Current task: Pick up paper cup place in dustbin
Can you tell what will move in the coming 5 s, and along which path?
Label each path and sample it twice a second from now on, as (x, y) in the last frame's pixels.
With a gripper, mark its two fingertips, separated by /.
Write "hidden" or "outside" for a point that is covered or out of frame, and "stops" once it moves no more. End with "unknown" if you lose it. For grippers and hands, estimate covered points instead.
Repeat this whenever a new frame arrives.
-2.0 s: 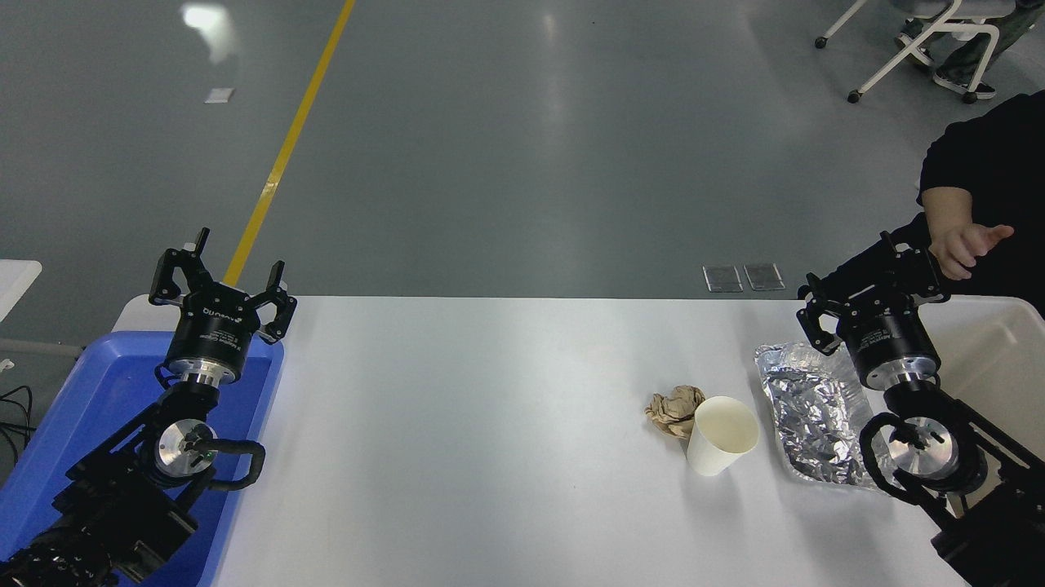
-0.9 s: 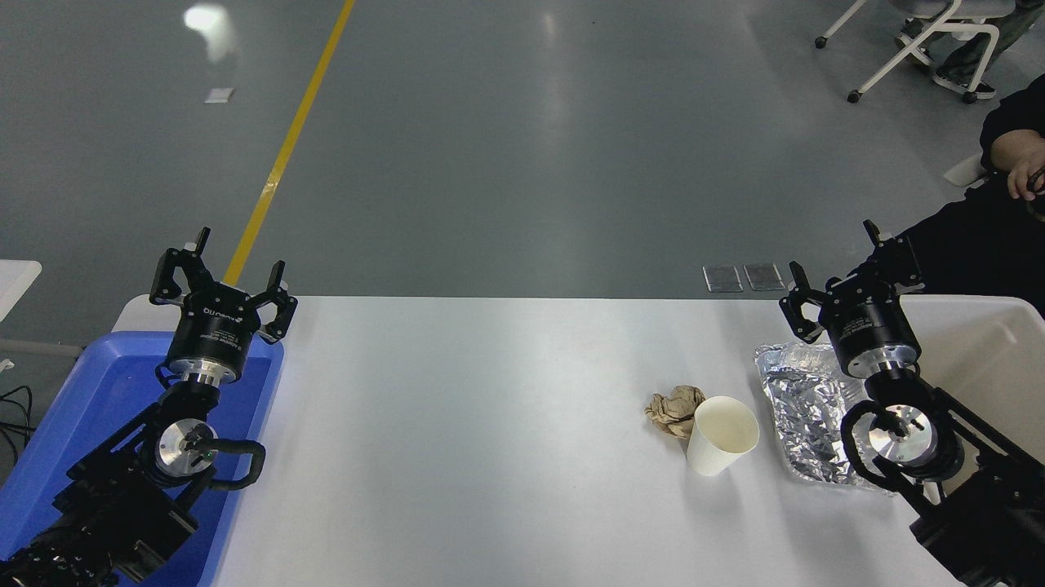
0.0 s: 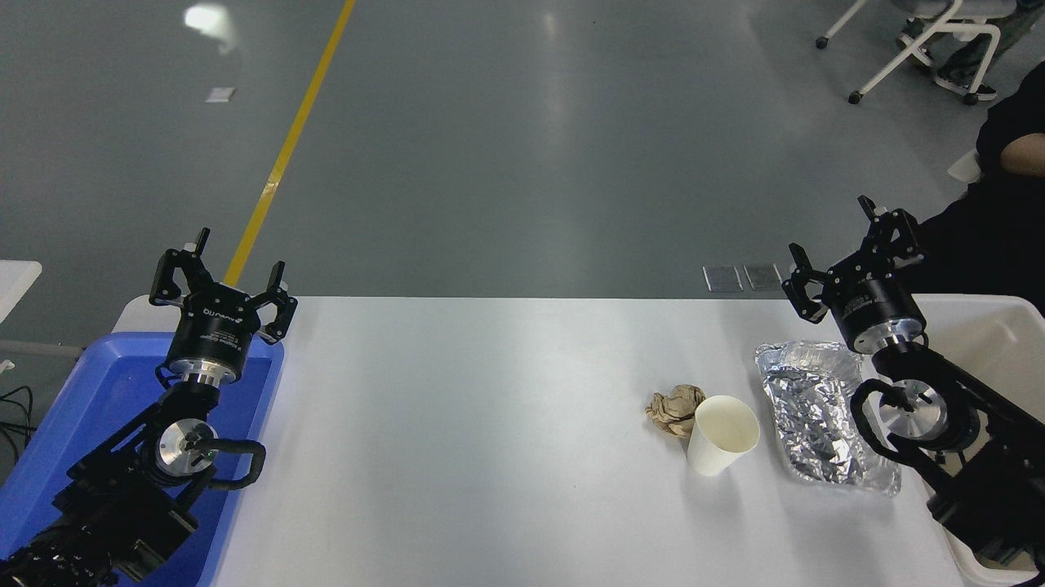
white paper cup: (722, 435) (722, 435) (722, 435) (722, 435) (722, 435) (722, 435) (722, 435) (722, 435) (722, 435) (726, 426) (749, 365)
robot's right gripper: (854, 199)/(793, 244) (858, 158)/(824, 219) (816, 156)/(831, 214) (767, 213)/(825, 243) (731, 261)/(804, 277) (718, 295)/(795, 309) (715, 367)/(786, 372) (726, 413)/(792, 411) (746, 431)/(760, 430) (749, 432)/(749, 432) (776, 380)/(776, 380)

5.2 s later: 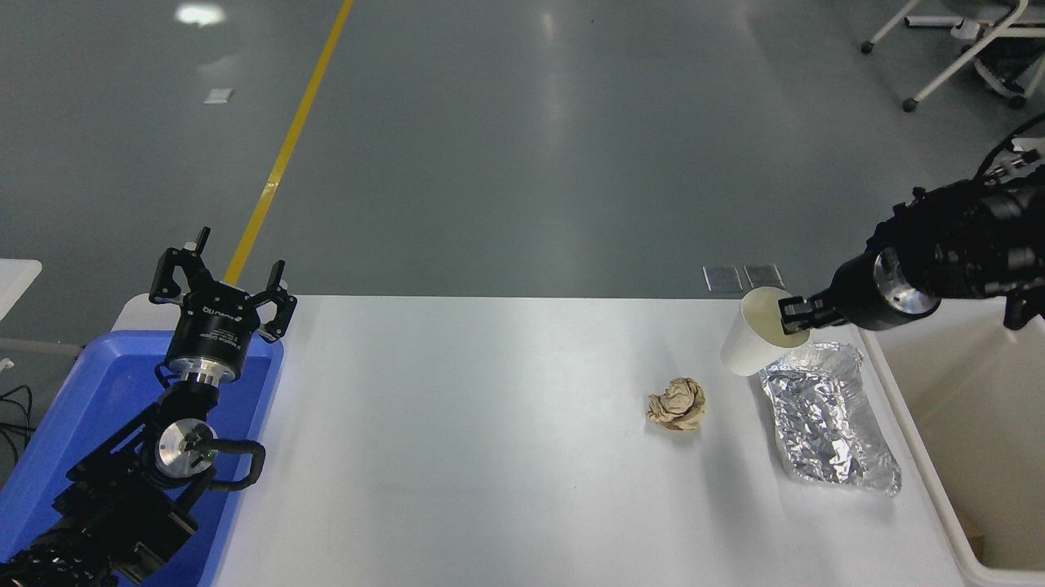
white paper cup: (763, 331) (788, 231) (801, 209) (880, 205) (1022, 272) (1027, 383) (1012, 428) (1004, 439) hidden hidden hidden
robot's right gripper: (790, 336)/(790, 336) (823, 233)/(823, 233) (838, 208)/(838, 208) (939, 200)/(939, 200) outside outside (1036, 437)/outside (1025, 397)/outside (954, 264)/(1013, 307) (774, 191)/(836, 217) (728, 236)/(800, 258)

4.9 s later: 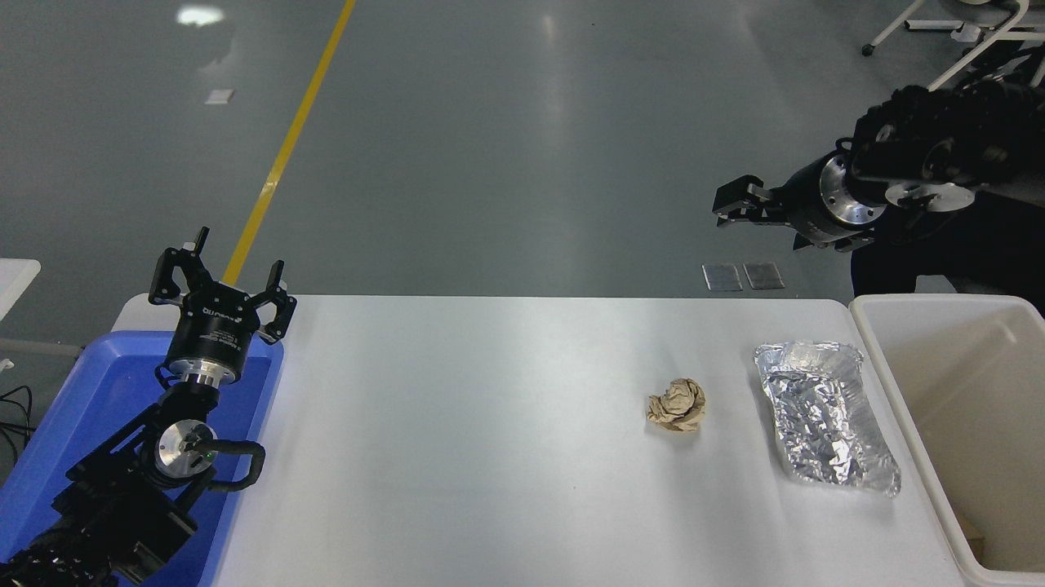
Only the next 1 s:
robot's right gripper: (728, 225)/(798, 246) (718, 262)/(797, 288) (685, 276)/(770, 298)

